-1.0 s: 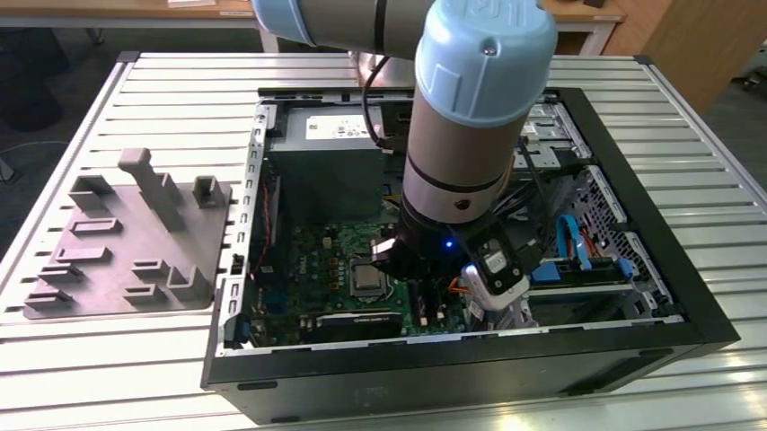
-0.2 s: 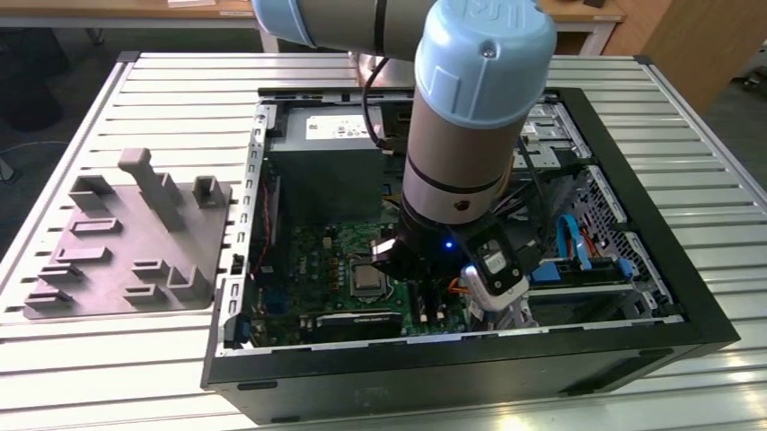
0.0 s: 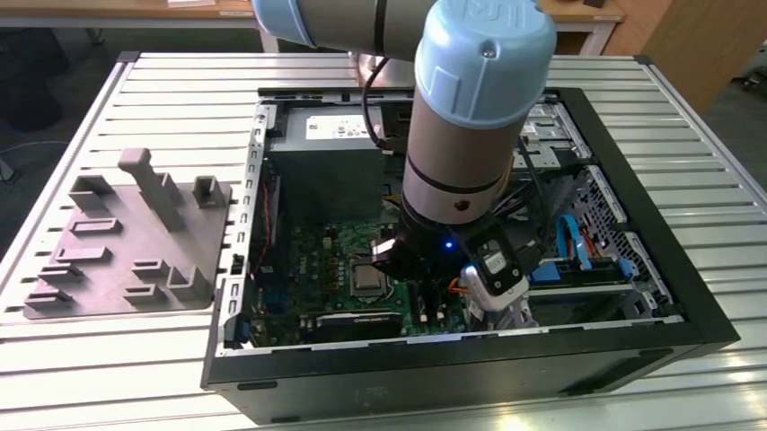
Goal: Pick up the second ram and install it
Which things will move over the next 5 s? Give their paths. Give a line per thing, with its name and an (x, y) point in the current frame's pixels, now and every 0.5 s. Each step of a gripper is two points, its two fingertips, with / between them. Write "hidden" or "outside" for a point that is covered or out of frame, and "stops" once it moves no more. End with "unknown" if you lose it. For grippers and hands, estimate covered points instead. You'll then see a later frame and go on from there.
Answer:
gripper: (428, 295)/(427, 295) (428, 296)/(427, 296) (428, 296)/(427, 296) (428, 293)/(428, 293) (430, 285)/(430, 285) (431, 280)/(431, 280) (431, 277)/(431, 277) (429, 267)/(429, 267) (427, 256)/(427, 256) (427, 249)/(426, 249) (427, 247)/(427, 247)

